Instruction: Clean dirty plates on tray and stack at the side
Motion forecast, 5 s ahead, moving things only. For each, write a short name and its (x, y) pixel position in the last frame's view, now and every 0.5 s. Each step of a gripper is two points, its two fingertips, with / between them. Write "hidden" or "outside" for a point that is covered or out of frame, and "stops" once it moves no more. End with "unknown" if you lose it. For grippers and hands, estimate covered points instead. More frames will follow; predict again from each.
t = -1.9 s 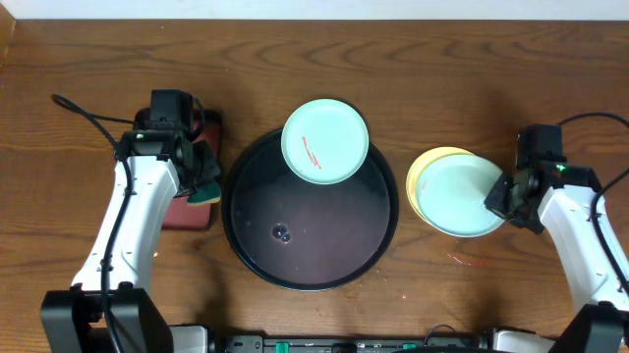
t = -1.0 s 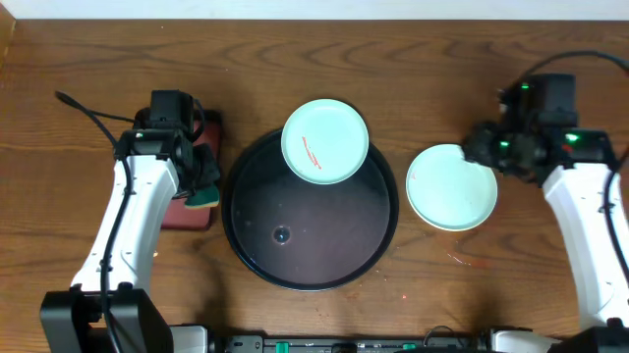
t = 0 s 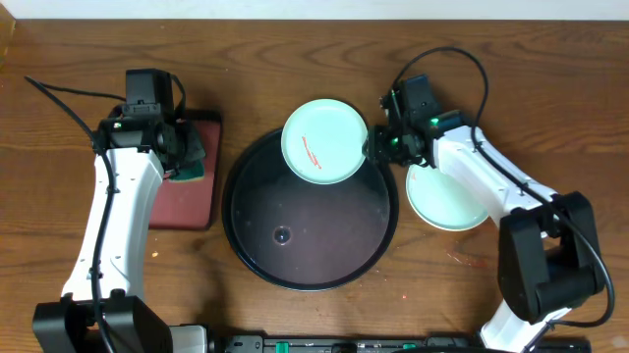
mint green plate: (324, 141) (324, 141) (324, 141) (316, 156) (311, 174) (306, 191) (303, 200) (300, 195) (298, 189) stops
green and yellow sponge: (187, 160) (187, 161) (187, 162) (187, 162) (187, 162) (187, 162) (189, 161) (194, 160) (199, 159) (208, 159) (243, 168)
left gripper: (176, 161)/(198, 159) (176, 162)/(198, 160) (176, 163)/(198, 161) (176, 163)/(198, 161) (176, 163)/(198, 161) (176, 163)/(198, 161) (178, 162)/(200, 160) (183, 161)/(204, 159) (188, 160)/(209, 158) (197, 160)/(219, 158) (232, 168)/(253, 167)
right gripper: (363, 146)/(372, 156) (356, 148)/(365, 157) (350, 151)/(357, 158) (346, 156)/(352, 162) (340, 161)/(346, 167) (335, 167)/(341, 172) (331, 172)/(337, 176) (331, 175)/(337, 179) stops

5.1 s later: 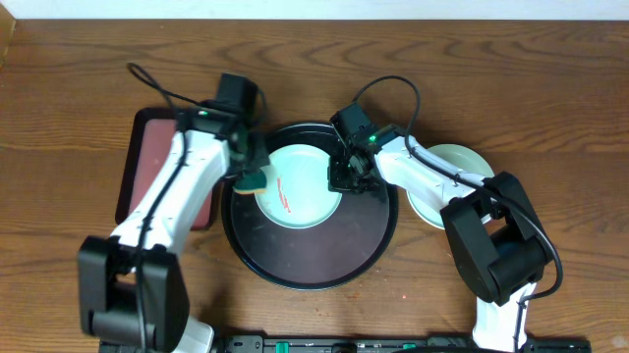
mint green plate: (298, 186) (298, 186) (298, 186) (298, 186) (298, 186) (298, 186) (298, 183) (298, 180) (300, 178) (313, 163) (325, 149)
green and yellow sponge: (251, 171) (280, 192) (289, 191) (297, 190) (296, 191) (296, 193) (272, 176) (244, 160) (205, 155) (201, 153) (198, 151)
left gripper: (240, 170)/(261, 170) (270, 189)/(292, 192) (279, 188)/(300, 189) (286, 187)/(307, 188) (285, 188)/(306, 189) (285, 188)/(306, 191) (262, 173)/(283, 175) (233, 160)/(255, 160) (194, 155)/(216, 152) (191, 153)/(213, 150) (187, 152)/(209, 148)
right gripper: (329, 179)/(335, 182) (329, 179)/(335, 182) (329, 179)/(335, 182) (329, 179)/(335, 182) (329, 179)/(335, 182) (329, 179)/(335, 182) (329, 178)/(335, 181) (329, 177)/(335, 180) (331, 175)/(337, 178) (338, 163)/(345, 163) (346, 152)/(353, 149)

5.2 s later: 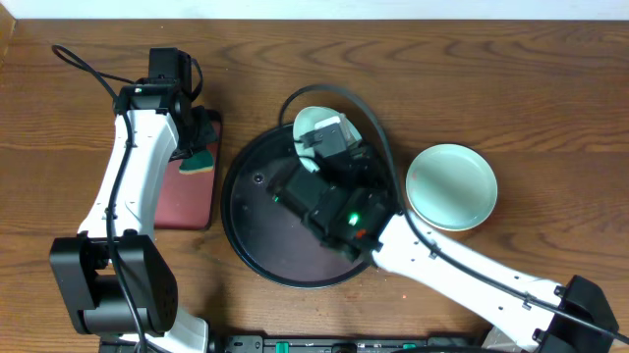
mint green plate: (330, 143) (338, 138) (333, 158) (324, 183) (390, 165) (436, 172) (455, 185) stops
green and yellow sponge: (197, 150) (197, 150) (197, 150) (197, 150) (197, 150) (197, 150) (193, 151) (183, 155) (178, 163) stops
left gripper: (186, 151)/(207, 147) (186, 151)/(207, 147) (186, 151)/(207, 147) (186, 151)/(207, 147) (186, 151)/(207, 147) (186, 151)/(207, 147) (182, 152)/(204, 149) (171, 155)/(194, 154) (163, 159)/(191, 159) (157, 152)/(197, 151) (132, 132)/(185, 128)
right gripper: (349, 147)/(356, 143) (355, 150)/(363, 146) (352, 161)/(359, 159) (346, 174)/(352, 175) (425, 167)/(431, 170) (471, 179)/(477, 183) (475, 184)/(481, 191) (450, 162)/(455, 176) (437, 153)/(443, 172) (437, 154)/(443, 173) (480, 139)/(481, 174)

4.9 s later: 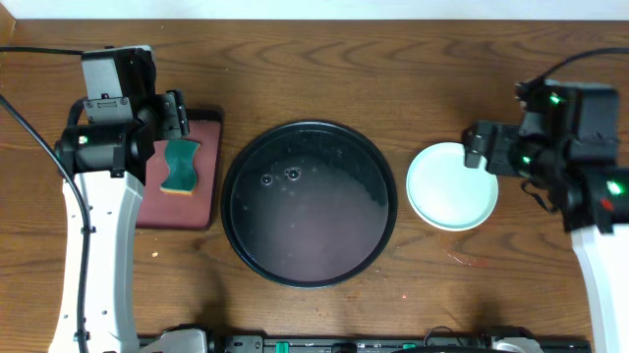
left gripper: (132, 132)/(185, 128) (132, 132)/(186, 128) (132, 132)/(186, 128) (132, 132)/(186, 128) (132, 132)/(186, 128) (132, 132)/(186, 128) (132, 132)/(186, 128) (131, 135)/(185, 131) (119, 153)/(182, 150) (128, 177)/(190, 175) (161, 198)/(209, 196)
right gripper: (466, 137)/(469, 166) (508, 159)/(504, 210) (535, 163)/(575, 197) (532, 161)/(607, 169) (505, 176)/(574, 181) (478, 191)/(540, 193) (466, 198)/(525, 198) stops

